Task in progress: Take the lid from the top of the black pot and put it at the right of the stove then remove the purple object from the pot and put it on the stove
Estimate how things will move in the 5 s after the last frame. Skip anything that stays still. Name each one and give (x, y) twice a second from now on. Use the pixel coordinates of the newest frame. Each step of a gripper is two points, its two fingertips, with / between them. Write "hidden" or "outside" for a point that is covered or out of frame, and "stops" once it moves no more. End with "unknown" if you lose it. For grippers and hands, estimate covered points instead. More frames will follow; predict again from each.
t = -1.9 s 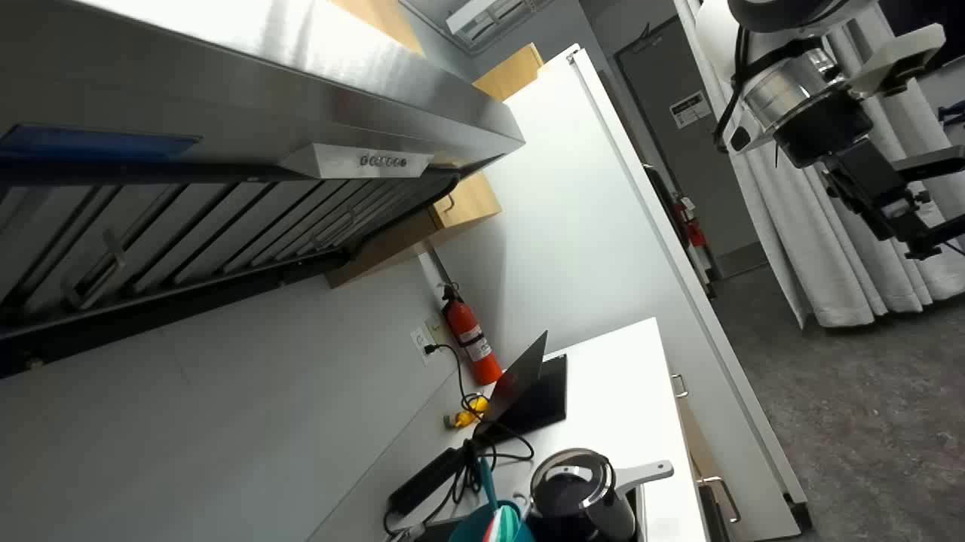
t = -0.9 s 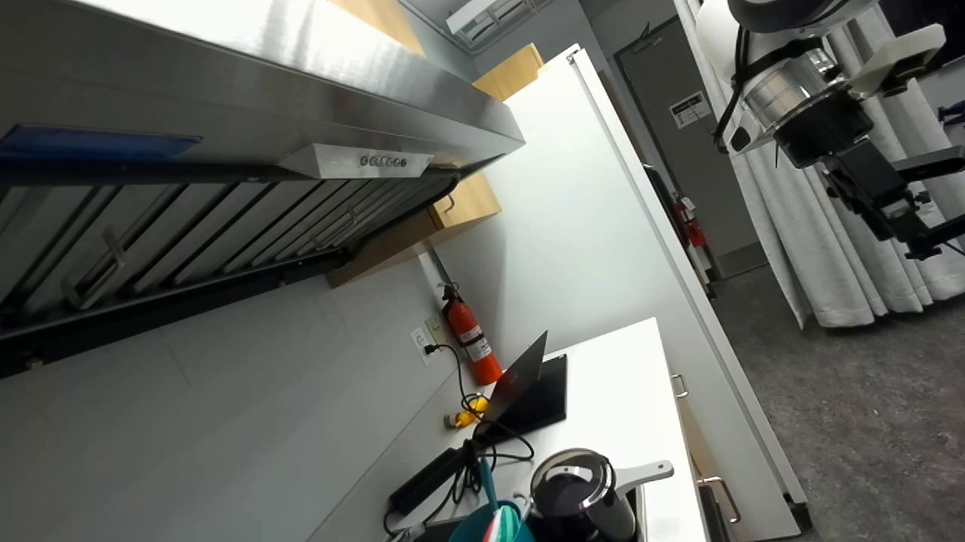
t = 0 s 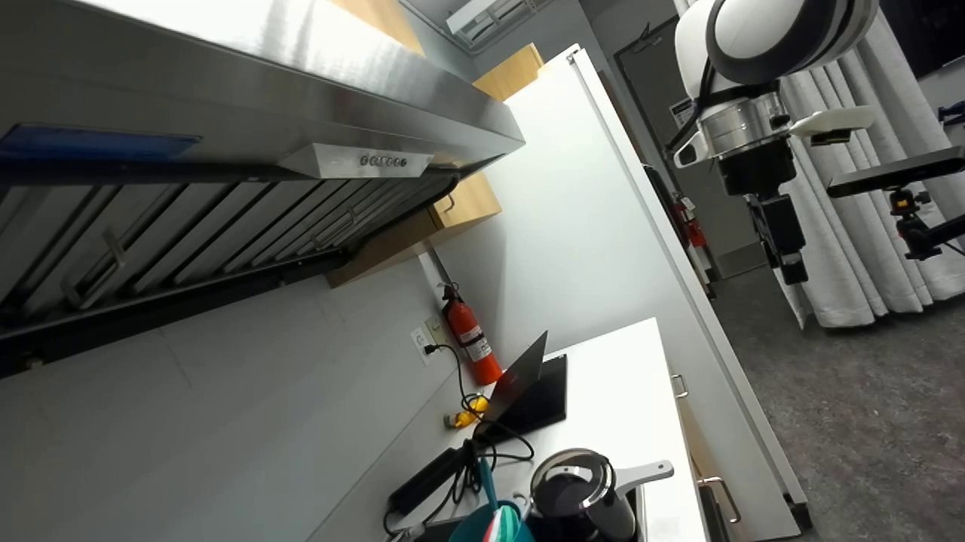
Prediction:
gripper: (781, 264)/(798, 280) (730, 298)/(750, 319) (713, 314)/(733, 335) (718, 323)/(739, 345) (690, 385)/(714, 413) (631, 399)/(647, 429) (600, 386)/(610, 415) (603, 392)/(614, 421) (610, 410)/(618, 441) (597, 423)/(601, 458) (577, 435)/(577, 473)

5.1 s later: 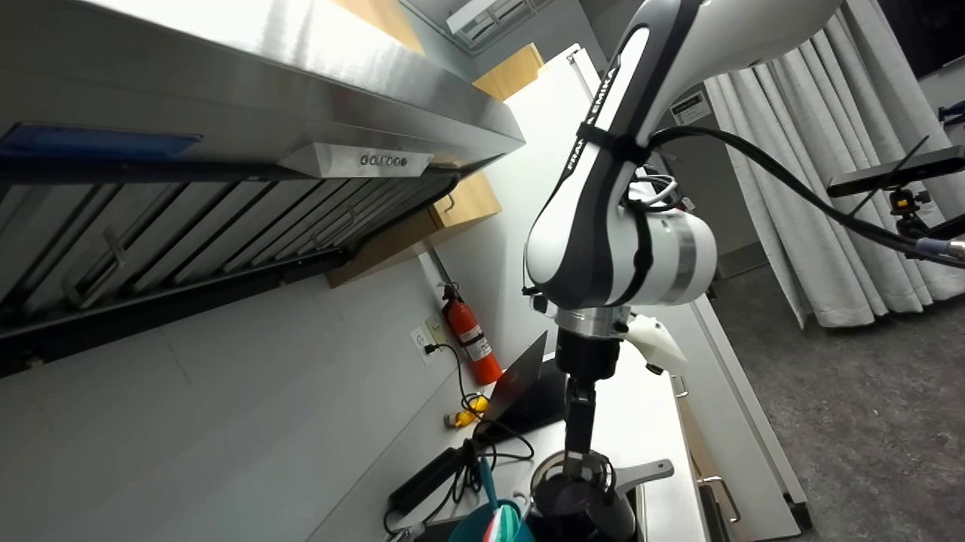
glass pot lid: (571, 482) (571, 482) (571, 482) (570, 481) (568, 481) (559, 483) (546, 487) (536, 492) (537, 487) (519, 421) (512, 366)
gripper: (574, 435)/(574, 473) (562, 433)/(558, 473) (565, 439)/(561, 481) (569, 452)/(566, 489) (561, 463)/(560, 475) (557, 463)/(556, 470) (535, 459)/(534, 465) (532, 480)/(531, 487) (533, 474)/(532, 481) (515, 406)/(512, 411) (509, 351)/(506, 354)

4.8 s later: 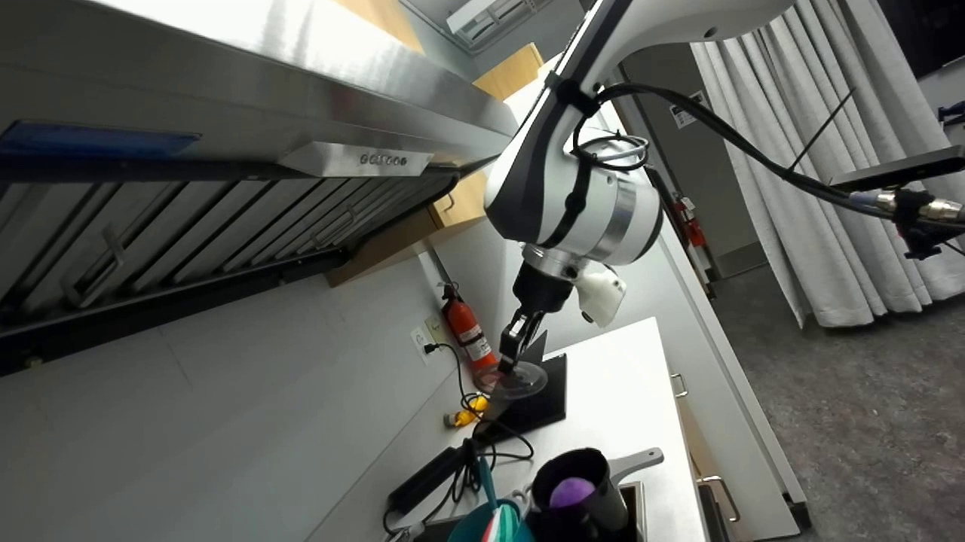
glass pot lid: (510, 381) (517, 346) (535, 346) (552, 370) (577, 412) (598, 452) (591, 454) (592, 453) (601, 460) stops
gripper: (509, 369)/(506, 373) (517, 336)/(513, 339) (535, 338)/(531, 341) (552, 362)/(548, 365) (568, 390)/(565, 394) (600, 449)/(599, 454) (587, 443)/(585, 448) (578, 427)/(576, 431) (586, 421)/(577, 443) (577, 423)/(565, 455) (564, 418)/(552, 451)

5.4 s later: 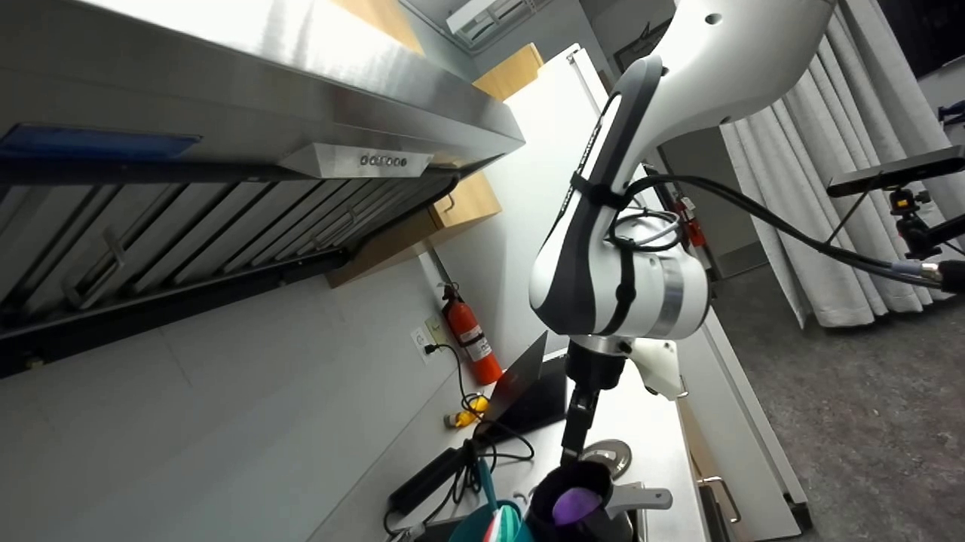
gripper: (579, 429)/(569, 465) (576, 430)/(568, 469) (587, 440)/(581, 481) (596, 452)/(591, 495) (586, 460)/(581, 507) (567, 455)/(559, 501) (567, 460)/(558, 504) (565, 470)/(560, 498) (575, 472)/(570, 497) (581, 463)/(576, 498) (576, 477)/(575, 486)

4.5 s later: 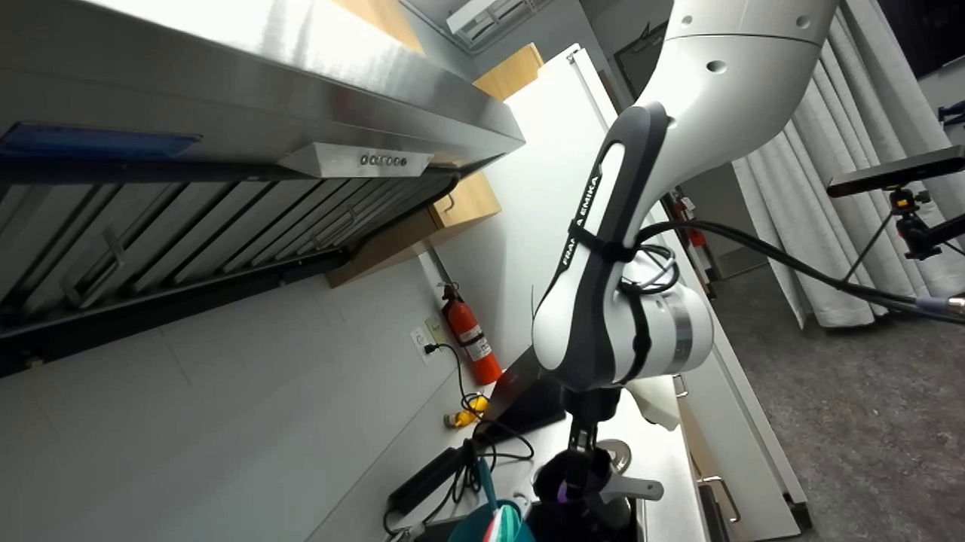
purple plush toy: (582, 497) (581, 495) (577, 489) (558, 479) (537, 481) (543, 502) hidden hidden hidden hidden hidden
gripper: (580, 464)/(575, 497) (576, 478)/(575, 485) (570, 479)/(570, 479) (543, 463)/(543, 463) (519, 454)/(519, 455) (525, 483)/(525, 484) (559, 528)/(560, 529) outside (564, 535)/outside (556, 497)/outside (544, 445)/(542, 492)

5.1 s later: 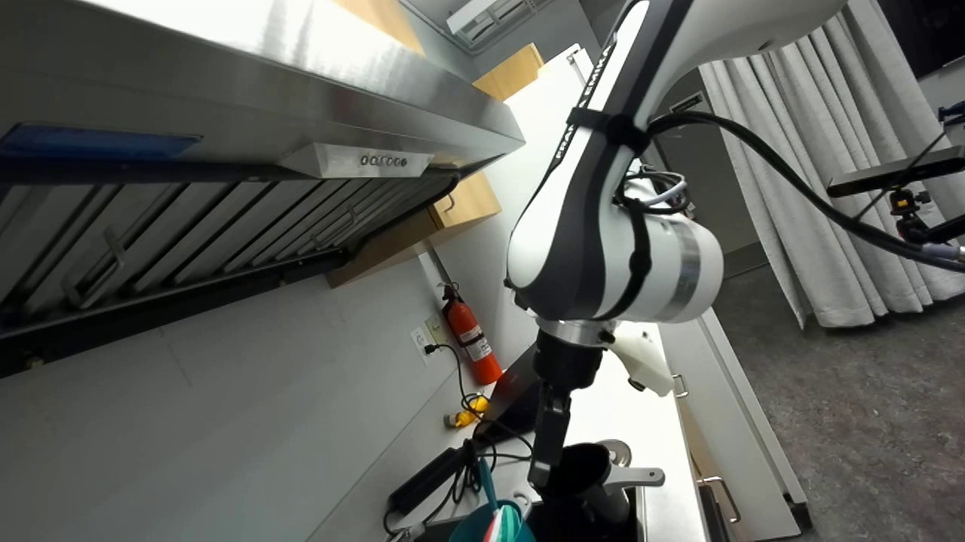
gripper: (542, 436)/(538, 481) (537, 373)/(522, 403) (551, 348)/(531, 372) (565, 369)/(546, 392) (570, 372)/(551, 396) (584, 373)/(568, 398) (593, 384)/(578, 409) stops

